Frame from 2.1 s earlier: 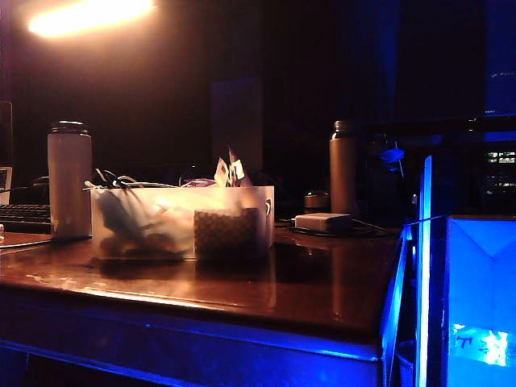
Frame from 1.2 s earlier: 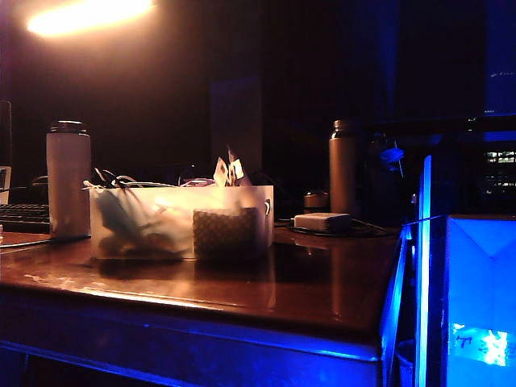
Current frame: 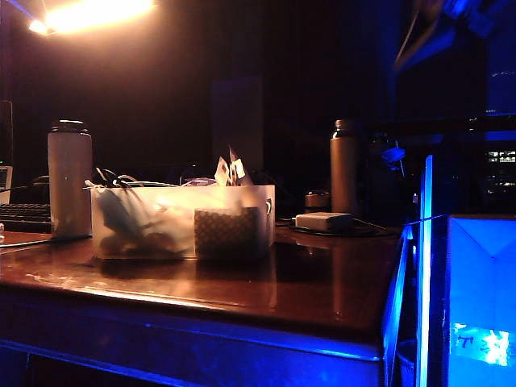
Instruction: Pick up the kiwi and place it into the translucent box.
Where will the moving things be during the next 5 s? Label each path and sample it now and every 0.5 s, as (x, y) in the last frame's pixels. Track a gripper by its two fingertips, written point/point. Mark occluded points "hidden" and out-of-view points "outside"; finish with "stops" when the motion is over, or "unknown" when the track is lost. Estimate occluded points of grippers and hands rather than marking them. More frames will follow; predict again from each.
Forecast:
robot's left gripper: (47, 23)/(47, 23) (49, 19)/(49, 19) (52, 15)/(52, 15) (56, 14)/(56, 14) (57, 14)/(57, 14) (57, 13)/(57, 13) (57, 14)/(57, 14) (57, 13)/(57, 13) (74, 28)/(74, 28) (142, 80)/(142, 80) (207, 85)/(207, 85)
robot's right gripper: (402, 60)/(404, 61) (375, 93)/(377, 93) (319, 91)/(320, 92) (348, 117)/(350, 117) (345, 102)/(347, 101) (366, 105)/(368, 104) (296, 132)/(297, 133) (279, 179)/(280, 179) (281, 182)/(282, 182) (279, 176)/(280, 176) (286, 163)/(287, 163)

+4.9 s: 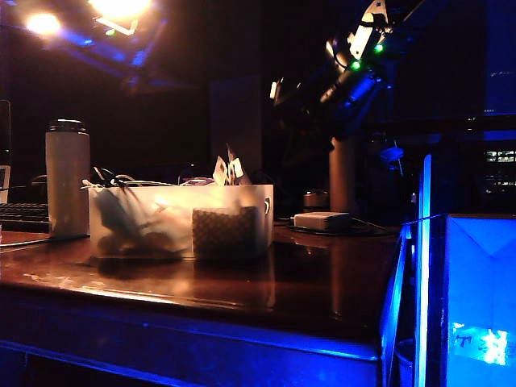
translucent plastic box: (183, 222) (183, 222) (183, 222) (183, 222) (183, 222) (183, 222) (174, 223) (147, 226) (142, 227) stops
robot's left gripper: (197, 89)/(197, 89) (254, 76)/(254, 76) (193, 118)/(193, 118) (108, 135)/(108, 135) (116, 45)/(116, 45) (117, 36)/(117, 36) (121, 35)/(121, 35) (121, 35)/(121, 35) (122, 35)/(122, 35) (127, 38)/(127, 38) (128, 41)/(128, 41)
robot's right gripper: (284, 169)/(285, 169) (322, 121)/(324, 121) (317, 122)/(319, 122) (312, 123)/(313, 123) (282, 175)/(283, 175) (263, 199)/(265, 199) (263, 214)/(264, 214) (220, 209)/(222, 209) (217, 201)/(242, 187) (207, 209)/(232, 194) (213, 203)/(240, 187)

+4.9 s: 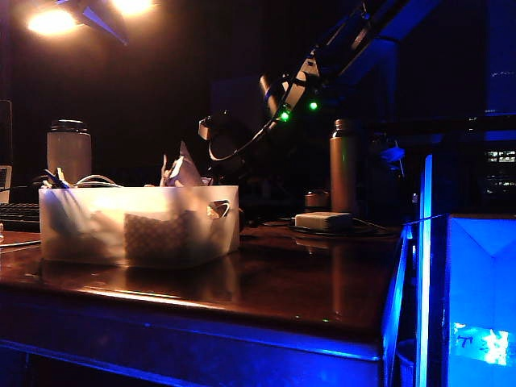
brown kiwi: hidden hidden hidden hidden hidden hidden (222, 184) (213, 132) (177, 100) (135, 140) (123, 180)
robot's right gripper: (210, 204)/(237, 187) (234, 193)/(258, 177) (239, 211)/(256, 191) (227, 219)/(244, 200) (216, 228)/(232, 208) (216, 228)/(228, 215) (214, 215)/(228, 205) (227, 143)/(240, 137) (172, 96)/(187, 101) (144, 113)/(166, 120) (183, 129)/(186, 129)

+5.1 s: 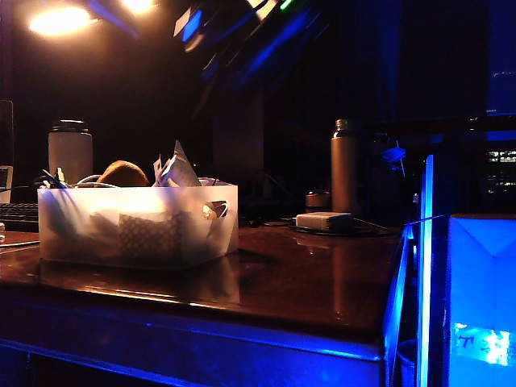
robot's left gripper: (138, 33)/(138, 33) outside outside outside outside outside outside outside outside outside outside
robot's right gripper: (202, 112)/(203, 112) outside outside outside outside (464, 72)/(467, 72) (509, 177)/(513, 177) (514, 267)/outside (514, 265)/outside outside outside

